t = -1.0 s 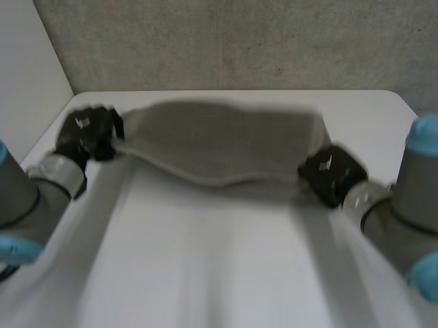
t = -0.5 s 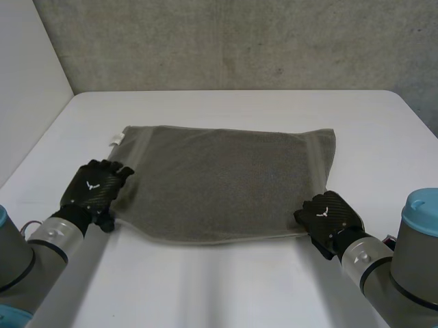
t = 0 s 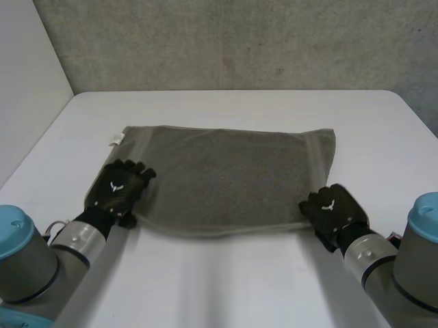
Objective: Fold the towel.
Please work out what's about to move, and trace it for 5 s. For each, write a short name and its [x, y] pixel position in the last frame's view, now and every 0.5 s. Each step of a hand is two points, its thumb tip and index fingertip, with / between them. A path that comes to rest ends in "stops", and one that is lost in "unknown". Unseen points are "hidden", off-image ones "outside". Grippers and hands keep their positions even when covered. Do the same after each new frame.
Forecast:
gray towel: [218, 180] [222, 172] [225, 179] [228, 186] [231, 193] [242, 205] [241, 190] [236, 192] [236, 192] [234, 191] [290, 196]
left robot hand: [136, 220]/[155, 174] [134, 176]/[138, 146] [116, 186]/[120, 164] [98, 196]/[102, 183] [79, 206]/[83, 202] [100, 188]/[110, 166] [119, 175]/[132, 127] [120, 179]/[125, 117] [123, 177]/[123, 111] [123, 177]/[122, 109] [123, 173]/[122, 103]
right robot hand: [313, 224]/[301, 207] [327, 210]/[313, 193] [353, 209]/[335, 188] [378, 208]/[357, 183] [404, 207]/[379, 178] [383, 192]/[361, 171] [361, 172]/[340, 131] [359, 219]/[337, 164] [374, 224]/[356, 179] [372, 216]/[356, 185] outside

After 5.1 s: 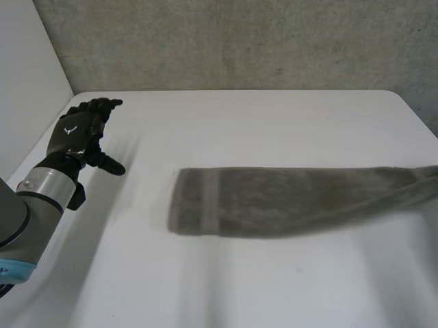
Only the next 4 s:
gray towel: [304, 197] [264, 199] [255, 200] [255, 201] [255, 201] [250, 199] [242, 197] [238, 201] [234, 204]
left robot hand: [123, 172]/[123, 102] [136, 87]/[120, 0] [167, 134]/[167, 63] [181, 181]/[198, 109] [174, 160]/[189, 82] [174, 149]/[189, 69] [177, 152]/[190, 72] [193, 190]/[206, 120] [205, 221]/[219, 159]
right robot hand: outside [229, 176]/[211, 150] [271, 224]/[250, 193] [315, 218]/[295, 182] [300, 221]/[278, 180] [295, 227]/[277, 192] [253, 203]/[232, 169] [256, 218]/[237, 172] [258, 230]/[241, 175]

